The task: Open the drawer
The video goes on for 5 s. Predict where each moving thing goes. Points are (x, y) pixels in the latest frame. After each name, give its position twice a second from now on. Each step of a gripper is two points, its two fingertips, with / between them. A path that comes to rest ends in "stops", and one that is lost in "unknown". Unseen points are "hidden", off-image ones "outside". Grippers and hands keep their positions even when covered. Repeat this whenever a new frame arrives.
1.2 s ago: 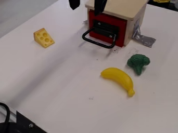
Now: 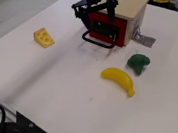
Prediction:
red-fronted wooden drawer: (114, 22) (114, 22) (114, 22) (114, 22) (114, 22) (114, 22) (114, 22) (113, 23) (109, 27) (107, 28) (105, 30)
black robot gripper: (89, 29)/(112, 22) (85, 33)/(106, 24) (83, 36)/(103, 25) (83, 37)/(101, 26) (82, 38)/(96, 30) (83, 41)/(95, 34) (83, 43)/(94, 38) (83, 46)/(91, 43) (78, 51)/(85, 47) (74, 52)/(81, 48) (71, 53)/(78, 50)

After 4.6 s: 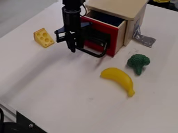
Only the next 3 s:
red-fronted wooden drawer: (106, 29) (104, 30) (102, 33) (100, 34) (99, 35) stops
black robot gripper: (73, 52)/(80, 49) (70, 54)/(77, 50) (67, 57)/(74, 53) (63, 57)/(71, 54) (61, 58)/(69, 55) (60, 60)/(68, 57) (60, 60)/(68, 57)

